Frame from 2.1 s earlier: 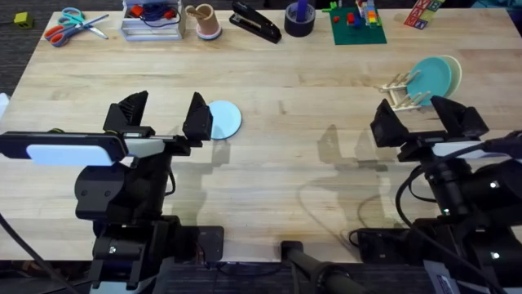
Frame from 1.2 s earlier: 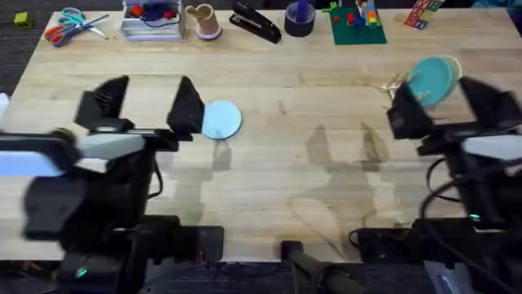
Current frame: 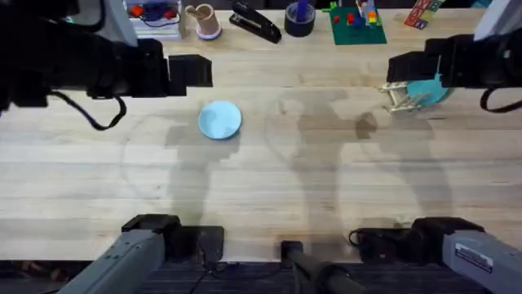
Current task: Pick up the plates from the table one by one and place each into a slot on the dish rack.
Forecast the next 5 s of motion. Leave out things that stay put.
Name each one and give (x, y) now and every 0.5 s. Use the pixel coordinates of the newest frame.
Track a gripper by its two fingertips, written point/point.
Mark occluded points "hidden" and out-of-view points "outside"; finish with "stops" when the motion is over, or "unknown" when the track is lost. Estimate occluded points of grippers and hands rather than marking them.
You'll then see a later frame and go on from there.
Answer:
robot's left gripper: (151, 80)/(199, 77) (181, 85)/(182, 85) (186, 84)/(186, 84) (189, 93)/(189, 93) (200, 107)/(200, 107) (206, 115)/(206, 115) (207, 117)/(207, 117) stops
robot's right gripper: (395, 76)/(442, 76) (395, 76)/(442, 76) (395, 76)/(442, 76) (395, 76)/(442, 76) (394, 80)/(442, 80) (394, 80)/(442, 80) (394, 80)/(442, 80) (394, 81)/(442, 80) (391, 78)/(438, 78) (344, 63)/(381, 67) (287, 77)/(314, 84)

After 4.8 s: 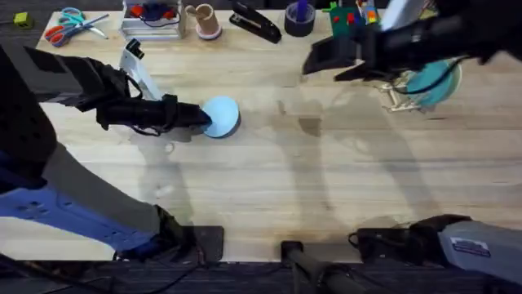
light blue plate: (219, 116) (219, 116) (219, 116) (219, 116) (218, 116) (217, 115) (216, 114) (222, 109) (257, 91) (305, 82) (363, 83)
robot's left gripper: (208, 119)/(208, 119) (208, 119)/(208, 119) (208, 119)/(208, 118) (208, 118)/(208, 118) (208, 118)/(208, 118) (208, 118)/(208, 118) (207, 118)/(207, 118) (206, 119)/(206, 119) (195, 100)/(195, 100) (219, 98)/(219, 98) (234, 81)/(234, 81)
robot's right gripper: (307, 70)/(336, 77) (258, 92)/(283, 96) (224, 104)/(251, 108) (213, 107)/(243, 112) (209, 101)/(239, 108) (207, 110)/(234, 115) (225, 111)/(225, 112) (226, 110)/(226, 110) (263, 87)/(263, 87) (311, 74)/(311, 74) (378, 82)/(378, 82)

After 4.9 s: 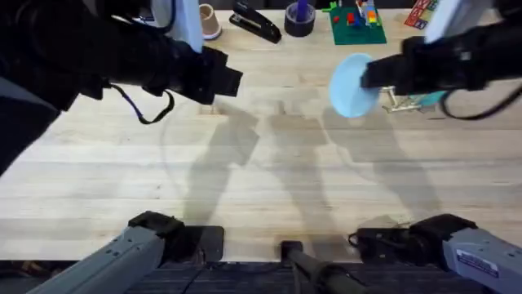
light blue plate: (355, 85) (396, 78) (418, 91) (482, 55) (507, 48) (520, 43) (518, 43) (505, 47) (483, 53) (462, 59) (448, 64)
robot's left gripper: (233, 80)/(233, 80) (225, 77)/(250, 87) (215, 74)/(259, 90) (214, 73)/(259, 90) (214, 73)/(259, 90) (214, 73)/(259, 90) (214, 73)/(259, 90) (211, 85)/(255, 101) (187, 144)/(230, 162) stops
robot's right gripper: (367, 82)/(367, 82) (410, 73)/(410, 73) (431, 85)/(431, 84) (501, 48)/(501, 48) outside outside outside (515, 39)/(515, 39) (490, 42)/(490, 42) (468, 53)/(468, 53) (460, 49)/(460, 49)

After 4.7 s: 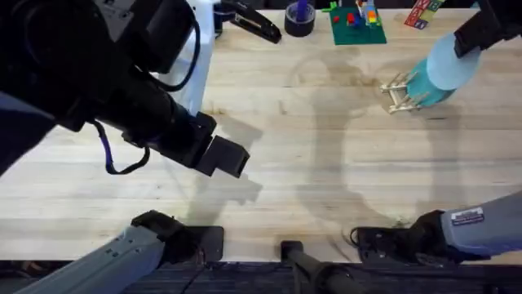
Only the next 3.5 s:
light blue plate: (454, 61) (444, 66) (434, 71) (427, 76) (423, 80) (421, 83) stops
robot's right gripper: (464, 52)/(464, 52) (454, 52)/(454, 52) (441, 63)/(441, 63) (438, 65)/(438, 65) (433, 67)/(443, 64) (429, 66)/(449, 61) (417, 58)/(468, 42) (384, 73)/(432, 53)

